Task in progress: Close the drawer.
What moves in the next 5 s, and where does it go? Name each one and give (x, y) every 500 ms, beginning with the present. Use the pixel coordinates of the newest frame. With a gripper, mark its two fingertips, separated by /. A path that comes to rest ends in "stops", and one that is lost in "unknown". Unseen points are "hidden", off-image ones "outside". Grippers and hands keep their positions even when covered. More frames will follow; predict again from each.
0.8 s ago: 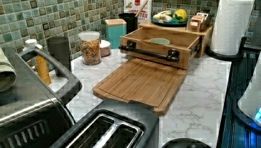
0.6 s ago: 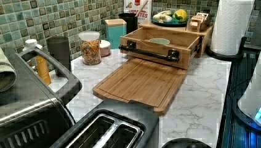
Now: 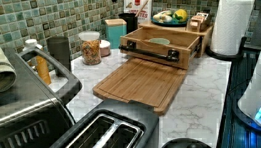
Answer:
wooden drawer with black handle: (161, 47) (161, 47) (161, 47) (161, 47) (161, 47) (161, 47) (162, 45) (167, 42) (172, 39) (174, 37) (174, 37)
light green bowl: (159, 43) (159, 43) (159, 43) (159, 43) (159, 43) (159, 43) (161, 42) (165, 39) hidden hidden hidden
black robot gripper: outside (110, 11)/(112, 11) (117, 29)/(119, 30) (120, 46)/(123, 46) (128, 56)/(131, 56) (134, 58)/(136, 59) (138, 56)/(141, 56) (144, 51)/(146, 52) (151, 46)/(153, 47) (154, 44)/(157, 44) (154, 44)/(157, 44)

